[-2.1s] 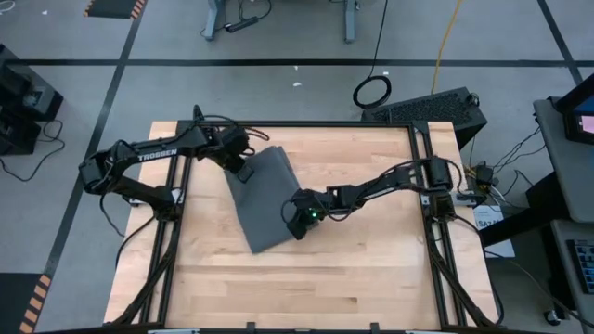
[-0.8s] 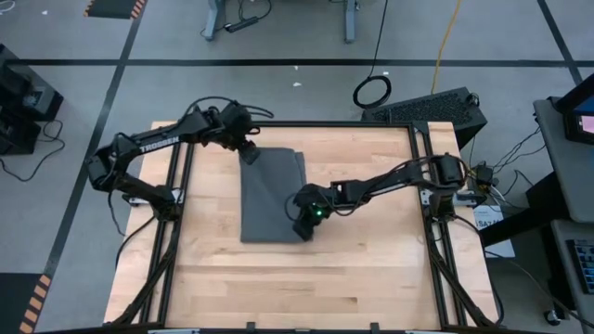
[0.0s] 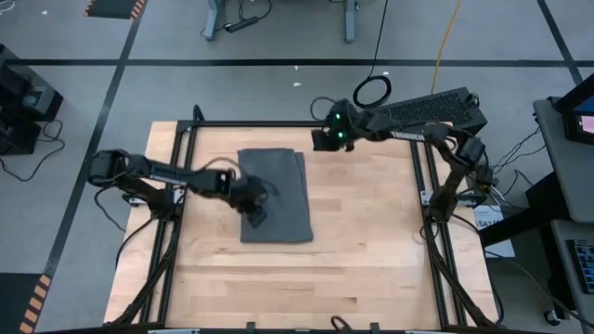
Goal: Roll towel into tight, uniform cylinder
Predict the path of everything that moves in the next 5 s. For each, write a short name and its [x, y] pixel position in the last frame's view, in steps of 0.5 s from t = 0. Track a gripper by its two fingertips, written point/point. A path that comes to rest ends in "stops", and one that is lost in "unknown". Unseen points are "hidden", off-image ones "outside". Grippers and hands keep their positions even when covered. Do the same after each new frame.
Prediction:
gray towel: [275, 196] [273, 205] [273, 208] [272, 212] [271, 214] stops
robot's left gripper: [258, 208]/[264, 215] [244, 233]/[250, 242] [243, 235]/[248, 244] [240, 241]/[244, 250] [240, 240]/[244, 250] [240, 240]/[244, 250] [240, 240]/[244, 250] [241, 241]/[244, 250] [241, 226]/[245, 236] [241, 207]/[244, 214] [247, 207]/[249, 213]
robot's right gripper: [314, 152]/[314, 152] [296, 148]/[296, 148] [289, 161]/[294, 160] [287, 173]/[292, 171] [292, 174]/[297, 173] [292, 178]/[295, 177] [299, 174]/[300, 174] [300, 172]/[302, 171] [300, 175]/[308, 170] [281, 217]/[285, 214] [282, 242]/[284, 238]

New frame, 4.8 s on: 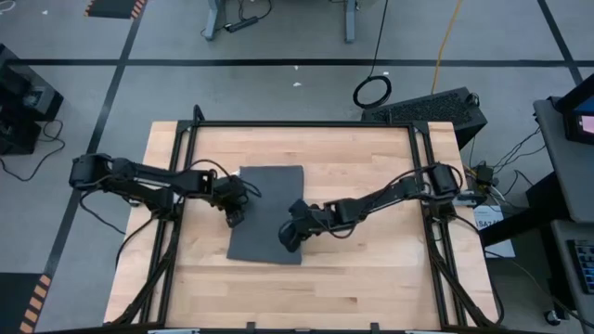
gray towel: [267, 215] [267, 215] [267, 215] [267, 215] [267, 216] [264, 225] [263, 237] [265, 239] stops
robot's left gripper: [239, 206]/[242, 212] [238, 232]/[237, 241] [233, 248]/[226, 269] [239, 247]/[235, 268] [238, 245]/[235, 260] [236, 260]/[235, 261] [230, 281]/[230, 282] [228, 282]/[228, 283] [232, 277]/[233, 277] stops
robot's right gripper: [284, 232]/[287, 229] [300, 267]/[299, 257] [308, 277]/[303, 257] [295, 271]/[293, 253] [292, 265]/[293, 249] [292, 265]/[292, 264] [289, 284]/[289, 284] [290, 279]/[290, 279] [290, 280]/[293, 279] [294, 300]/[296, 283] [294, 295]/[295, 276]

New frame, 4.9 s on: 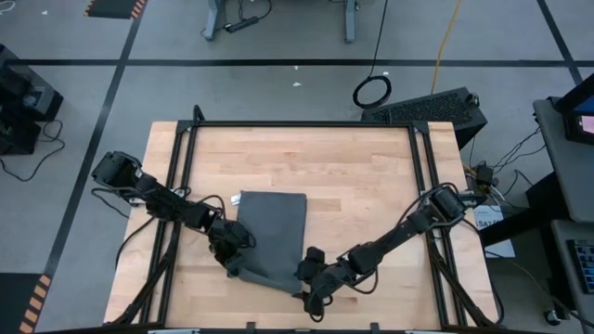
gray towel: [268, 240] [268, 240] [268, 240] [268, 241] [268, 241] [265, 238] [266, 240] [266, 241] [265, 243] [262, 252] [261, 248]
robot's left gripper: [235, 274]/[235, 274] [235, 274]/[236, 274] [235, 273]/[237, 275] [233, 268]/[233, 272] [233, 272]/[227, 283] [239, 276]/[233, 296] [239, 275]/[236, 289] [236, 286]/[234, 292] [236, 288]/[233, 296] [232, 301]/[232, 301] [238, 284]/[238, 284]
robot's right gripper: [293, 295]/[295, 276] [289, 296]/[290, 281] [289, 284]/[289, 284] [293, 284]/[293, 284] [291, 282]/[291, 282] [282, 281]/[282, 281] [281, 283]/[281, 283] [282, 283]/[282, 283] [283, 283]/[283, 283] [291, 292]/[291, 288] [292, 307]/[291, 293]

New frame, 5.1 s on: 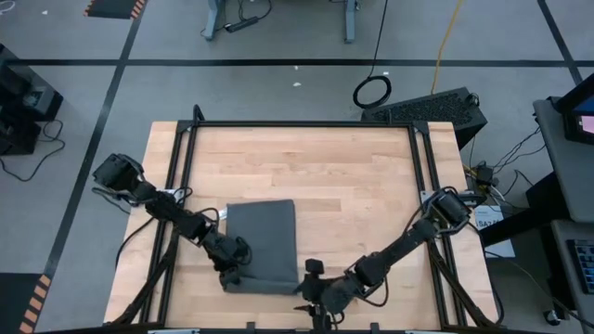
robot's left gripper: [237, 283]/[237, 283] [237, 279]/[237, 280] [237, 279]/[237, 279] [237, 278]/[237, 279] [230, 278]/[229, 286] [236, 284]/[228, 302] [238, 274]/[233, 293] [231, 279]/[231, 280] [228, 277]/[228, 278] stops
robot's right gripper: [293, 307]/[292, 292] [289, 298]/[286, 279] [287, 293]/[285, 276] [287, 290]/[286, 281] [288, 291]/[288, 290] [286, 286]/[286, 286] [286, 284]/[286, 284] [283, 294]/[283, 293] [281, 300]/[282, 290] [279, 298]/[280, 278] [277, 291]/[276, 277]

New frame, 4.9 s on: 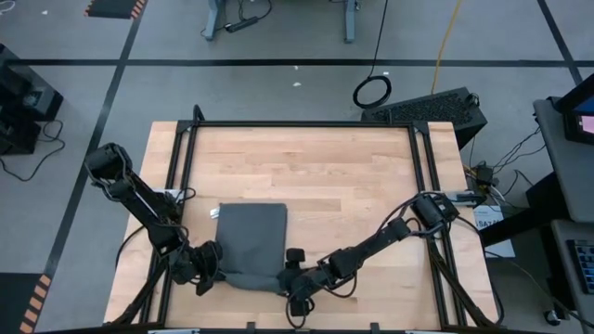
gray towel: [251, 248] [251, 248] [242, 259] [242, 255] [241, 255] [239, 254] [240, 255] [244, 257] [248, 259] [252, 255] [255, 248]
robot's left gripper: [224, 278]/[224, 279] [225, 279]/[225, 280] [215, 297]/[215, 298] [216, 292]/[216, 294] [208, 291]/[208, 303] [211, 282]/[207, 294] [235, 291]/[230, 310] [236, 280]/[235, 299] [239, 278]/[238, 279] [242, 291]/[242, 292] [238, 283]/[238, 284]
robot's right gripper: [278, 294]/[277, 278] [274, 293]/[274, 280] [274, 299]/[274, 299] [272, 293]/[272, 293] [273, 283]/[273, 283] [272, 279]/[272, 279] [272, 278]/[272, 278] [271, 276]/[271, 276] [273, 288]/[273, 288] [279, 290]/[284, 285] [278, 300]/[280, 282]

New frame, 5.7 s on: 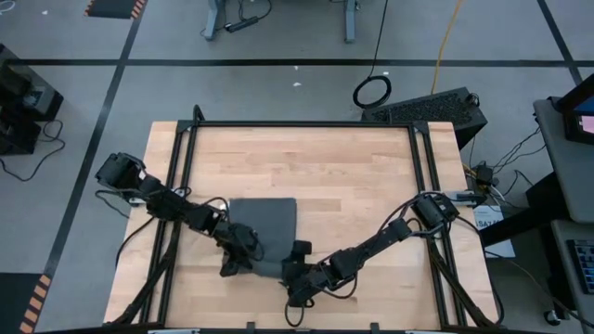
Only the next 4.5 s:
robot's left gripper: [251, 267]/[251, 267] [249, 265]/[249, 266] [247, 265]/[246, 268] [241, 254]/[236, 266] [233, 271]/[228, 285] [236, 270]/[231, 288] [236, 261]/[233, 280] [234, 274]/[233, 275] [233, 278]/[233, 279] [231, 280]/[231, 281]
robot's right gripper: [280, 281]/[282, 262] [280, 277]/[283, 261] [280, 273]/[280, 272] [283, 280]/[283, 280] [281, 278]/[282, 278] [281, 275]/[281, 275] [282, 275]/[282, 275] [284, 281]/[285, 277] [284, 287]/[282, 271] [289, 287]/[288, 271]

